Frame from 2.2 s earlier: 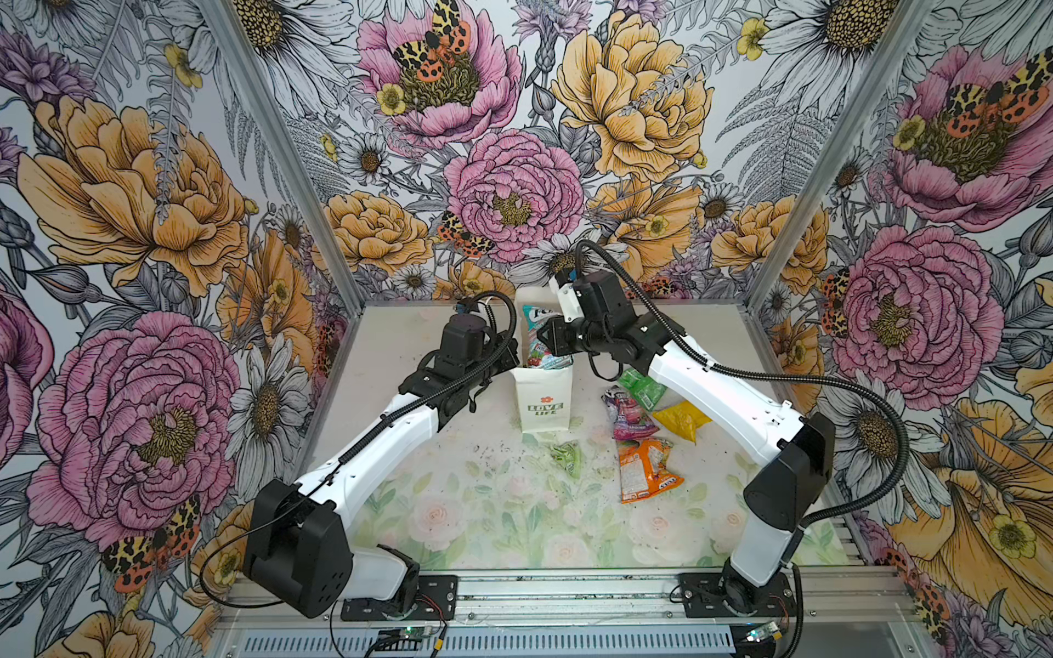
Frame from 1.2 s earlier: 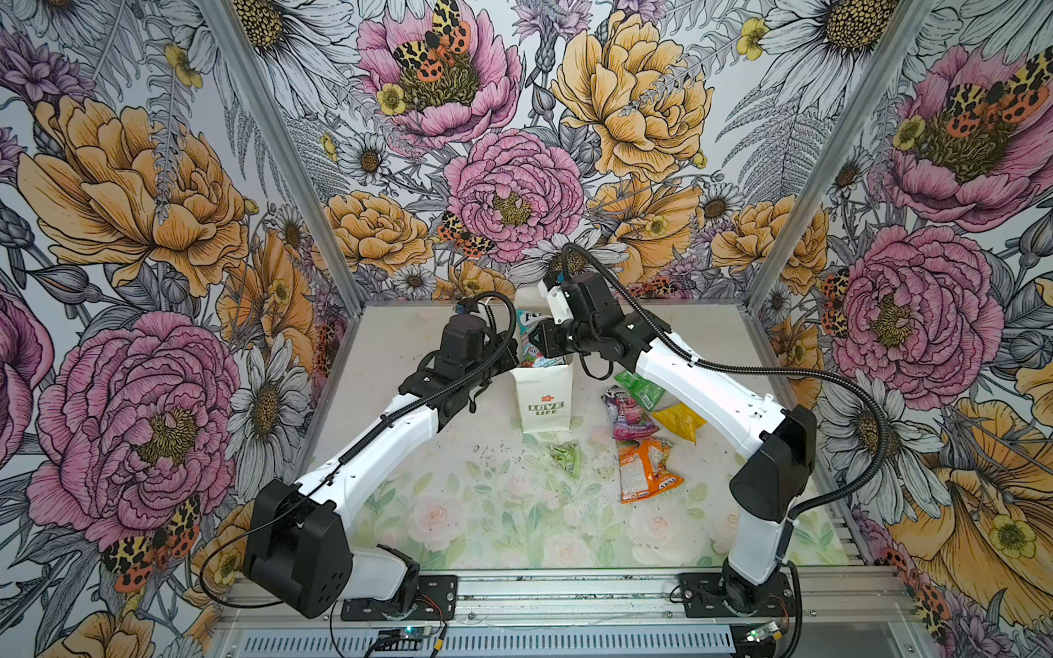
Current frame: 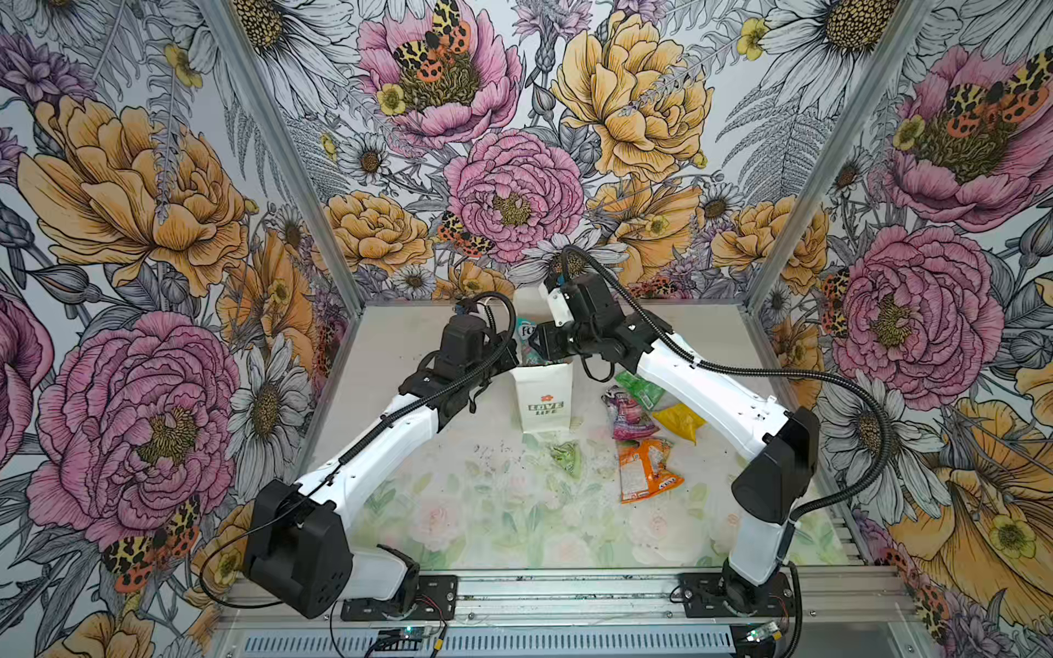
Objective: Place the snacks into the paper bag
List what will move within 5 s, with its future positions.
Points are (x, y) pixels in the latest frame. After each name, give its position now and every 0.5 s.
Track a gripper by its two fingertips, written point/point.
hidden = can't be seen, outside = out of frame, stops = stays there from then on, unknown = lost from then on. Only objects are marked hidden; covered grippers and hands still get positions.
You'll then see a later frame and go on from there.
robot's right gripper: (529, 342)/(545, 338) (531, 334)/(548, 331) (539, 333)/(556, 328) (567, 367)/(592, 359) (602, 416)/(636, 407) (615, 446)/(658, 438) (626, 461)/(670, 456) (631, 468)/(675, 463) (630, 471)/(674, 467) (623, 474)/(665, 469) (619, 473)/(660, 468)

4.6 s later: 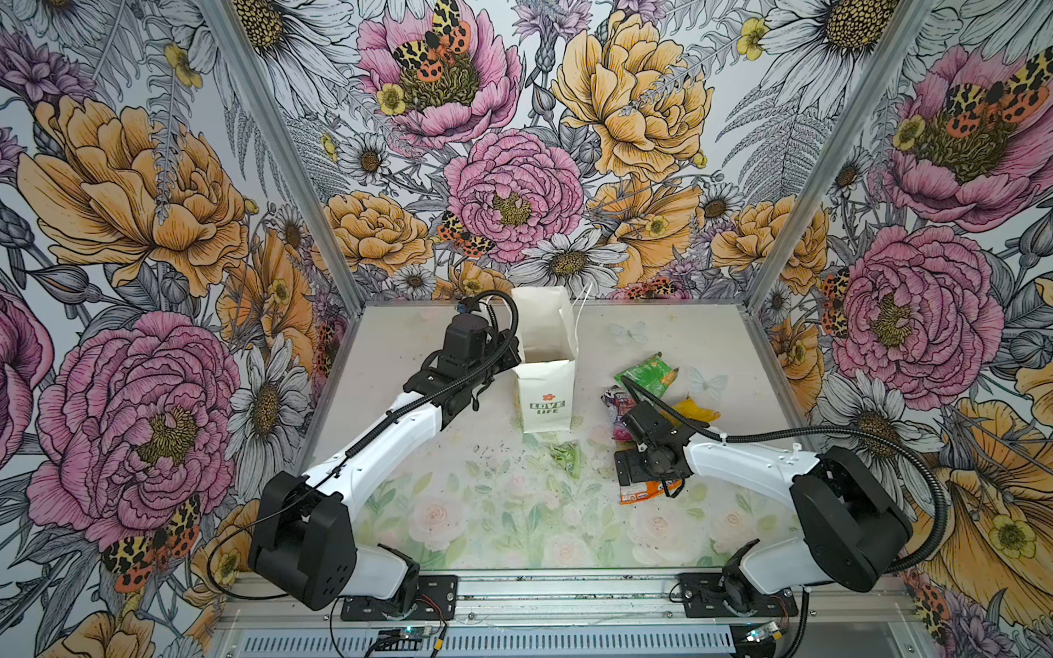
orange snack packet: (647, 469) (643, 466) (641, 465) (643, 465) (646, 460) (643, 442) (634, 405) (625, 362) (618, 321) (601, 294) (562, 291)
robot's right gripper: (622, 474)/(664, 468) (619, 471)/(659, 467) (624, 468)/(650, 466) (629, 469)/(649, 467) (637, 469)/(657, 467) (631, 445)/(650, 443) (623, 405)/(642, 403) (613, 362)/(632, 359) (607, 323)/(626, 320) (593, 296)/(611, 293) (550, 291)/(567, 288)

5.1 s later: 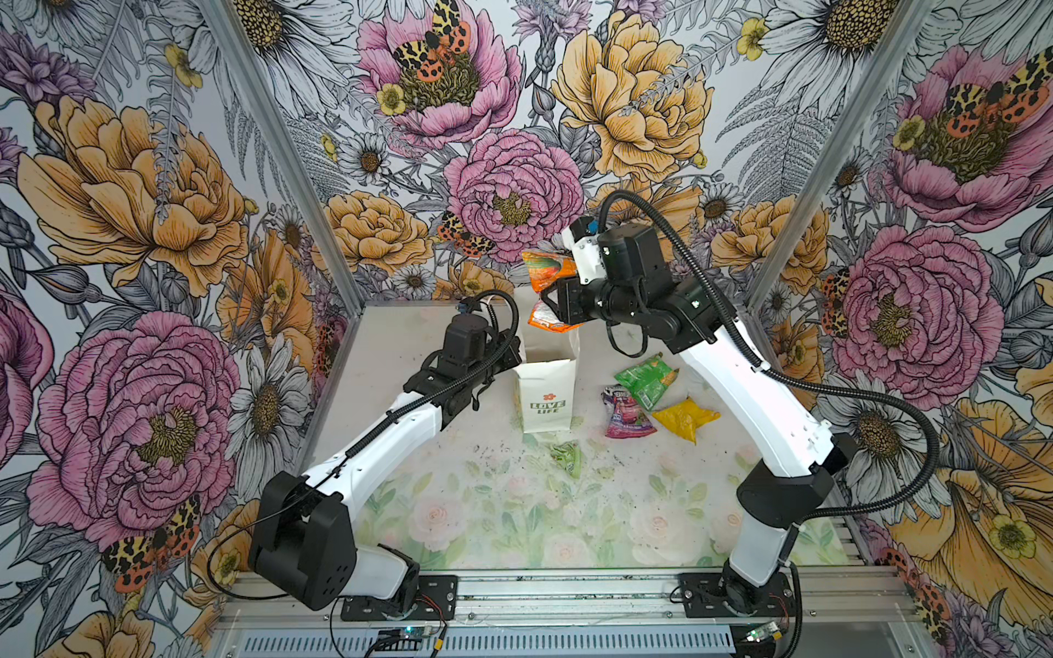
orange snack packet: (553, 291) (545, 298) (540, 304) (542, 311) (543, 319) (545, 331) (546, 339) (546, 342) (545, 345) (541, 349) (540, 352)
robot's right gripper: (544, 294)/(562, 290) (531, 300)/(549, 298) (525, 307)/(542, 306) (525, 310)/(543, 309) (529, 316)/(548, 315) (531, 320)/(552, 318) (532, 320)/(552, 319) (532, 325)/(552, 324) (529, 331)/(552, 329) (525, 324)/(552, 321) (536, 324)/(565, 319)

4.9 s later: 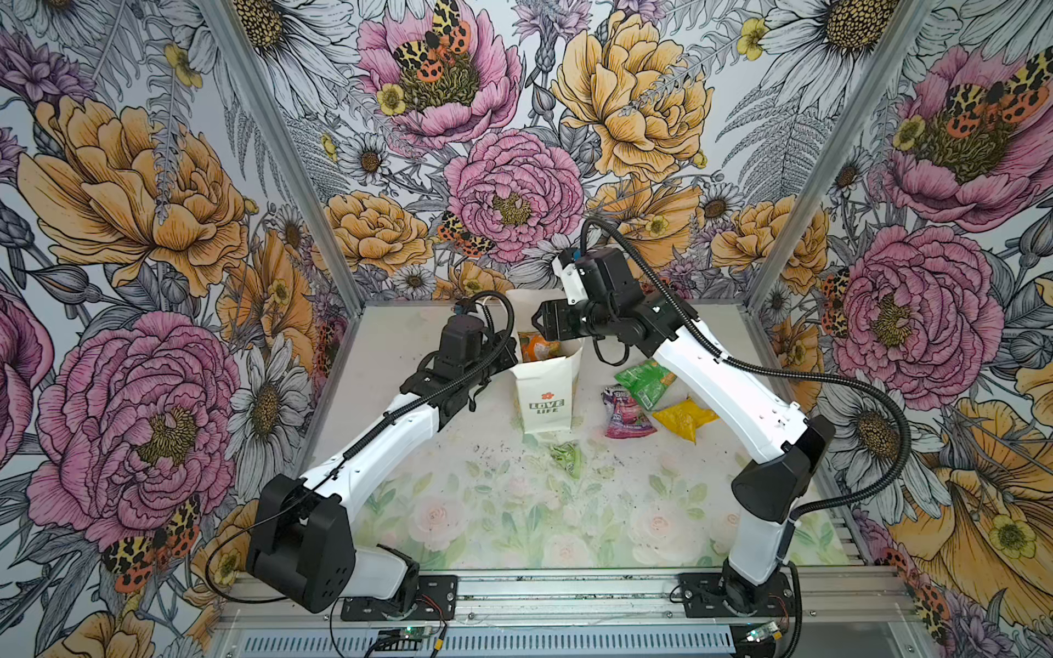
robot's right gripper: (533, 321)/(561, 317) (562, 345)/(594, 338) (598, 403)/(634, 394) (606, 425)/(648, 418) (612, 423)/(655, 418) (619, 417)/(661, 416) (619, 410)/(659, 411) (611, 411)/(648, 412) (608, 415)/(644, 416) stops

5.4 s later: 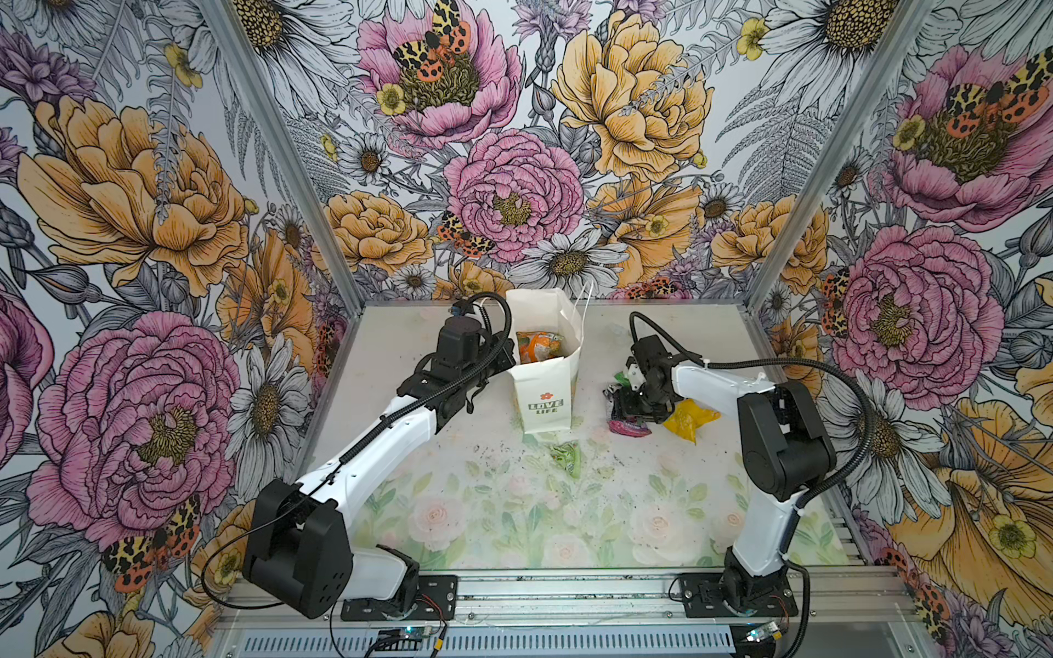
purple snack packet: (627, 411) (628, 405) (630, 398) (638, 383) (646, 367) (647, 353) (636, 338) (617, 320) (592, 311) (559, 315) (543, 320)
robot's right gripper: (612, 418)/(637, 419) (619, 417)/(633, 418) (621, 407)/(632, 408) (629, 387)/(639, 388) (639, 375)/(649, 376) (640, 366)/(649, 367) (629, 344)/(639, 344) (614, 325)/(624, 325) (584, 320)/(594, 320) (554, 319)/(565, 318) (536, 322)/(546, 321)

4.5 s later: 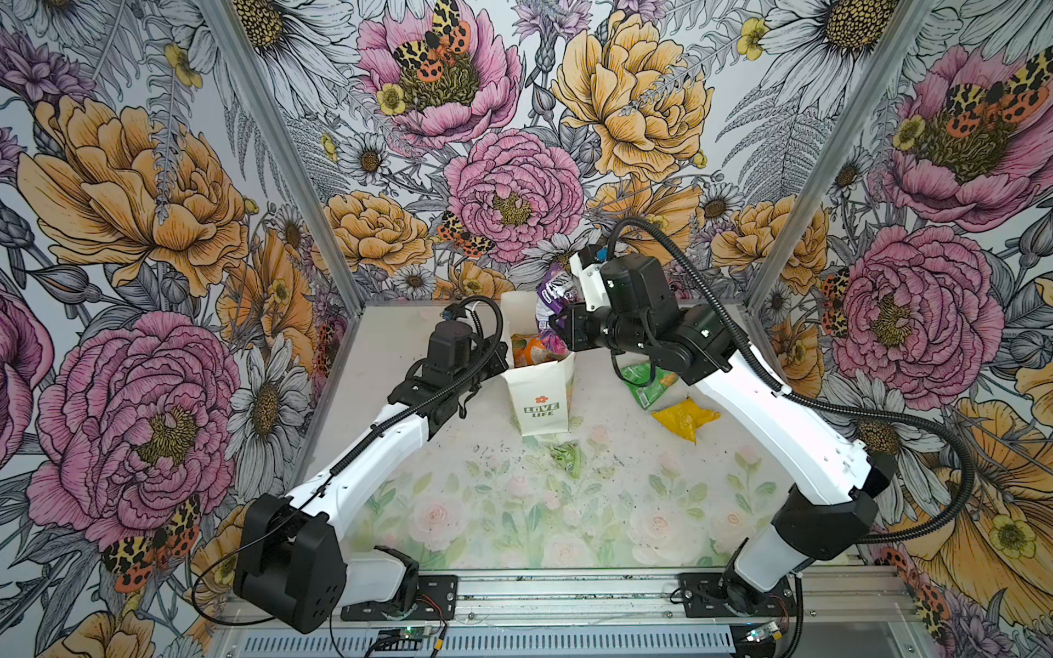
purple snack packet: (556, 316) (542, 320) (535, 325) (537, 332) (540, 341) (537, 344) (535, 348) hidden hidden hidden hidden
robot's right gripper: (552, 320)/(563, 319) (535, 323)/(545, 321) (531, 328)/(541, 326) (537, 335)/(547, 333) (542, 345)/(552, 343) (540, 347)/(550, 345) (537, 349)/(547, 346) (526, 351)/(547, 345) (521, 353)/(545, 345) (532, 344)/(558, 334) (578, 379)/(610, 363)

